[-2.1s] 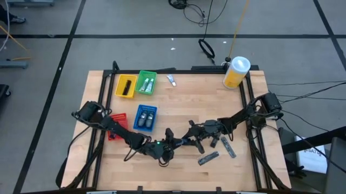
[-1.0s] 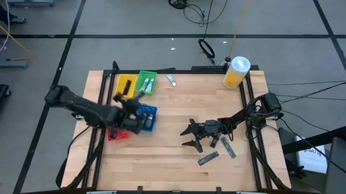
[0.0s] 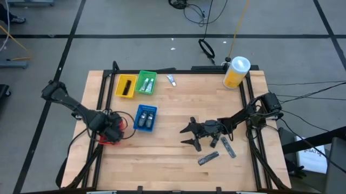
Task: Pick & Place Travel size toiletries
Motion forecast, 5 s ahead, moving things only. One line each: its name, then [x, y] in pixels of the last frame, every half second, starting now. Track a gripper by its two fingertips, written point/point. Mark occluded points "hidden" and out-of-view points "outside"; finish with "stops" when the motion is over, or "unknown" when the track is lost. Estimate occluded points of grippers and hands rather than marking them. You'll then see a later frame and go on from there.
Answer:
red basket: [112, 131] [112, 131] [112, 131] [112, 131] [112, 131] [115, 129] [121, 124] [123, 122] stops
plastic-wrapped black comb: [208, 158] [208, 158] [208, 158] [208, 158] [208, 158] [208, 158] [208, 158] [208, 158] [208, 158] [197, 152] [196, 149]
robot's left gripper: [109, 128]/[110, 129] [109, 129]/[111, 129] [111, 128]/[113, 129] [111, 126]/[115, 128] [113, 125]/[113, 125] [125, 123]/[125, 123] [129, 110]/[130, 110] [138, 110]/[139, 111] [170, 137]/[170, 137] [179, 141]/[179, 141] [185, 155]/[185, 155]
robot's right gripper: [181, 141]/[179, 133] [181, 142]/[179, 133] [181, 142]/[179, 133] [181, 142]/[179, 133] [181, 142]/[179, 133] [181, 142]/[179, 133] [181, 142]/[179, 133] [191, 150]/[189, 140] [207, 165]/[206, 159] [188, 149]/[188, 149] [195, 144]/[195, 143]

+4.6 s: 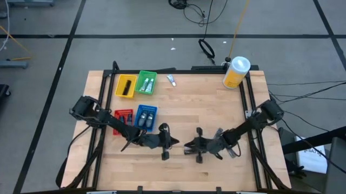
plastic-wrapped black comb: [195, 150] [196, 149] [198, 148] [197, 147] [197, 145] [197, 144] [196, 143] [195, 142] [196, 141] stops
robot's left gripper: [180, 142]/[180, 142] [187, 158]/[187, 158] [192, 155]/[192, 155] [191, 151]/[191, 152] [190, 152]/[190, 153] [190, 151]/[190, 152] [191, 152]/[191, 152] [192, 146]/[192, 147] [192, 145]/[192, 145] [192, 142]/[192, 142] [194, 138]/[195, 138]
robot's right gripper: [184, 146]/[184, 146] [198, 146]/[198, 144] [198, 156]/[198, 150] [198, 157]/[198, 152] [198, 147]/[198, 147] [197, 145]/[197, 145] [196, 145]/[197, 140] [198, 145]/[199, 140] [196, 147]/[198, 142] stops

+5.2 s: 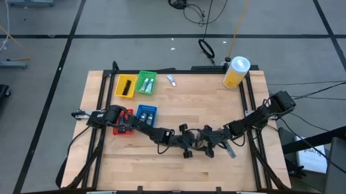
plastic-wrapped black comb: [197, 140] [197, 139] [197, 141] [195, 142] [195, 141] [195, 141] [193, 140] [193, 136] stops
robot's left gripper: [197, 140]/[197, 140] [197, 140]/[198, 140] [197, 144]/[197, 145] [194, 143]/[194, 143] [192, 144]/[192, 144] [193, 144]/[194, 144] [182, 142]/[182, 143] [174, 127]/[175, 128] [184, 129]/[184, 137] [192, 124]/[194, 133] [193, 129]/[194, 131]
robot's right gripper: [196, 149]/[196, 141] [196, 149]/[197, 142] [201, 149]/[202, 143] [202, 146]/[204, 140] [201, 146]/[203, 141] [201, 145]/[203, 142] [196, 138]/[196, 138] [193, 132]/[193, 132] stops

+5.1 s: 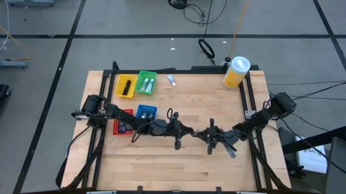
plastic-wrapped black comb: [193, 134] [192, 135] [191, 136] [197, 141] [195, 140] [195, 142] [195, 145] [194, 147] [193, 147] [193, 145] [191, 142]
robot's left gripper: [194, 131]/[194, 132] [193, 135]/[193, 135] [193, 134]/[193, 134] [196, 140]/[196, 140] [191, 139]/[190, 140] [191, 140]/[190, 142] [190, 140]/[190, 145] [186, 149]/[184, 158] [191, 152]/[191, 153] [193, 147]/[193, 147] [190, 147]/[190, 148]
robot's right gripper: [194, 134]/[194, 134] [193, 135]/[193, 134] [193, 137]/[193, 132] [191, 140]/[191, 137] [191, 141]/[191, 138] [191, 142]/[191, 139] [192, 144]/[192, 138] [195, 148]/[195, 142] [197, 149]/[198, 143] [199, 151]/[200, 146] [201, 146]/[201, 145]

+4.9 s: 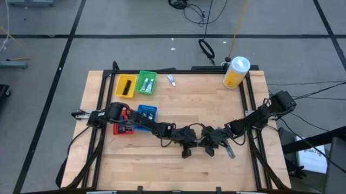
plastic-wrapped black comb: [192, 143] [185, 137] [185, 137] [184, 135] [167, 131] [120, 99] hidden hidden hidden [126, 85] [126, 85]
robot's left gripper: [193, 146]/[193, 147] [184, 138]/[184, 140] [192, 128]/[192, 137] [192, 129]/[192, 132] [178, 130]/[178, 130] [129, 93]/[129, 93] [127, 85]/[127, 86] [124, 84]/[128, 86] [142, 90]/[148, 95] [166, 126]/[165, 136] [181, 136]/[180, 146]
robot's right gripper: [201, 146]/[201, 145] [193, 135]/[193, 135] [192, 135]/[192, 135] [192, 135]/[192, 134] [191, 137]/[192, 129] [191, 135]/[192, 127] [191, 135]/[192, 127] [191, 135]/[192, 127] [197, 138]/[197, 131] [216, 141]/[217, 140] [197, 152]/[197, 152]

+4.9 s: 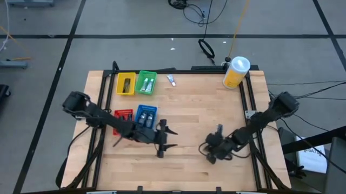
plastic-wrapped black comb: [228, 148] [228, 148] [228, 148] [209, 154] [190, 160] [192, 152] [193, 148] [194, 148] [195, 150] stops
dark toiletry tube: [219, 135] [219, 135] hidden hidden [227, 146] stops
robot's left gripper: [178, 134]/[177, 144] [184, 138]/[183, 147] [185, 139]/[184, 149] [185, 144]/[185, 145] [186, 151]/[186, 152] [182, 150]/[182, 151] [191, 144]/[191, 145] [193, 141]/[193, 141] [189, 146]/[189, 146] [193, 147]/[193, 148] [192, 151]/[192, 151]
robot's right gripper: [204, 149]/[204, 149] [211, 141]/[211, 141] [212, 139]/[212, 139] [187, 160]/[187, 160] [188, 168]/[188, 168] [191, 162]/[191, 162] [195, 157]/[195, 157] [198, 156]/[198, 156] [202, 156]/[202, 156] [195, 157]/[194, 149] [196, 152]/[195, 146]

